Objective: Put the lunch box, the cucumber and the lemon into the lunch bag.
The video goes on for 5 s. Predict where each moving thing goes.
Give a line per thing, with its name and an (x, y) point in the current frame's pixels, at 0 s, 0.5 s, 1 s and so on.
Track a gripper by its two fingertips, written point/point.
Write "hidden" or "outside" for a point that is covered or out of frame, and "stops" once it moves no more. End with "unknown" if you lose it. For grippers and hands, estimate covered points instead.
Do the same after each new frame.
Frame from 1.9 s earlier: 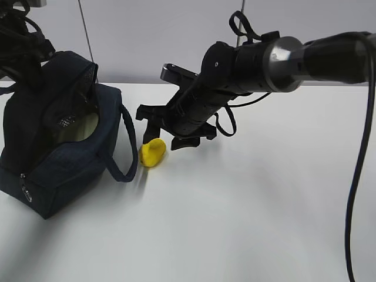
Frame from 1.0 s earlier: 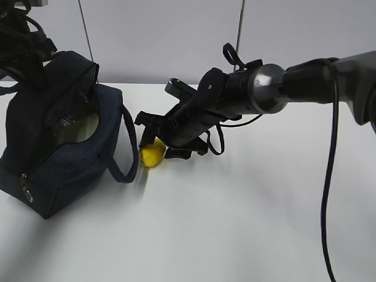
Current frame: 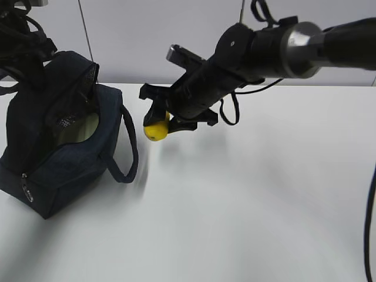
yellow lemon: (157, 126) (134, 96) (105, 110) (82, 124) (61, 153) (58, 157) (58, 157) (76, 158) (99, 160) (141, 165) (168, 170)
navy lunch bag: (60, 136) (60, 136) (61, 136) (62, 136) (62, 136) (62, 136) (62, 136) (83, 133) (108, 129) (145, 132) (168, 137)
pale green lunch box: (75, 135) (75, 135) (78, 136) (79, 137) (79, 137) (79, 137) (79, 137) (98, 137) (121, 136) (155, 136) (178, 139)
robot's left gripper: (37, 87)/(40, 88) (38, 87)/(41, 87) (40, 87)/(43, 87) (41, 87)/(44, 87) (42, 87)/(46, 88) (43, 87)/(46, 88) (43, 87)/(46, 88) (44, 87)/(47, 87) (68, 82)/(71, 82) (117, 83)/(119, 82) (133, 84)/(136, 83)
robot's right gripper: (148, 122)/(165, 128) (125, 89)/(143, 96) (83, 102)/(100, 112) (74, 104)/(96, 117) (78, 94)/(100, 109) (110, 99)/(131, 109) (110, 124)/(132, 132) (111, 138)/(113, 139) (144, 109)/(144, 110) (172, 94)/(172, 94) (192, 106)/(192, 106)

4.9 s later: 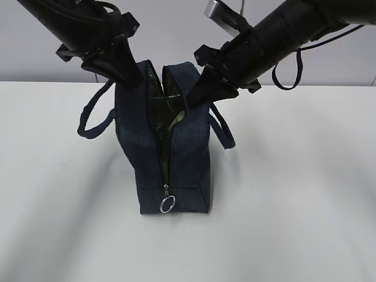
navy lunch bag: (167, 137) (171, 138) (176, 140) (181, 140) (184, 140) stops
pale green lunch box: (177, 139) (181, 140) (184, 141) (188, 142) (191, 142) stops
robot's left gripper: (133, 84)/(136, 83) (133, 79)/(136, 78) (130, 80)/(133, 80) (122, 71)/(125, 71) (109, 9)/(113, 9) outside (40, 17)/(44, 17) outside/(3, 26) outside outside outside
robot's right gripper: (189, 104)/(189, 104) (193, 105)/(195, 105) (189, 98)/(203, 102) (225, 46)/(240, 49) outside outside outside outside (334, 131)/(348, 125) (295, 138)/(308, 132) (273, 69)/(281, 77)

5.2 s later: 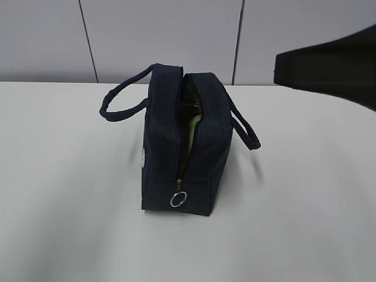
robot's right gripper: (272, 77)/(281, 79) (317, 68)/(331, 59) (356, 1)/outside (307, 20)/(318, 5) (217, 158)/(227, 145) (157, 195)/(171, 185) (145, 210)/(160, 205) (141, 218)/(168, 210) (153, 197)/(182, 196) (153, 209)/(181, 210) (158, 198)/(185, 202)

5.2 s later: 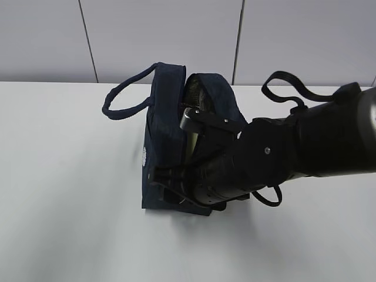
pale green lunch box: (194, 143) (195, 143) (196, 143) (196, 143) (199, 143) (200, 143) (199, 143) (200, 143) stops
robot's right gripper: (162, 194)/(188, 199) (168, 194)/(184, 197) (172, 198)/(183, 200) (175, 200)/(182, 201) (169, 205)/(187, 208) (170, 208)/(188, 211) (156, 202)/(174, 203) (167, 192)/(183, 194) (173, 196)/(185, 198) (176, 195)/(184, 196) (175, 190)/(183, 191)

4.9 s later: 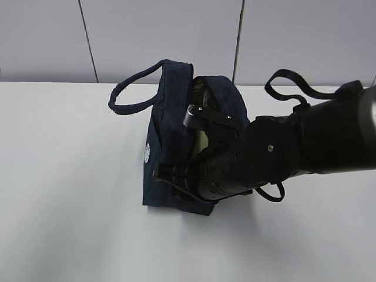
robot's right gripper: (175, 191)/(183, 192) (178, 189)/(179, 189) (184, 206)/(184, 206) (189, 191)/(189, 191) (182, 199)/(201, 198) (188, 199)/(207, 196) (178, 211)/(197, 209) (175, 202)/(194, 202) (176, 195)/(195, 197) (173, 193)/(191, 197) (176, 194)/(188, 197)

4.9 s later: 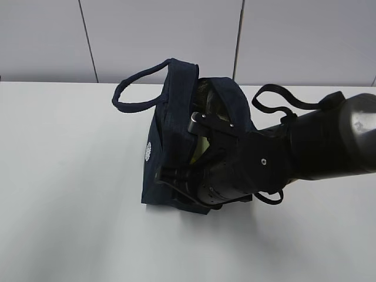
robot's left gripper: outside outside outside outside outside outside outside outside/(0, 88) stops
robot's right gripper: (175, 194)/(189, 197) (183, 200)/(185, 200) (190, 208)/(190, 208) (195, 199)/(195, 199) (204, 190)/(204, 190) (205, 164)/(205, 164) (211, 132)/(211, 132) (214, 107)/(214, 107) (231, 121)/(231, 121) (224, 146)/(227, 146) (196, 189)/(222, 182)

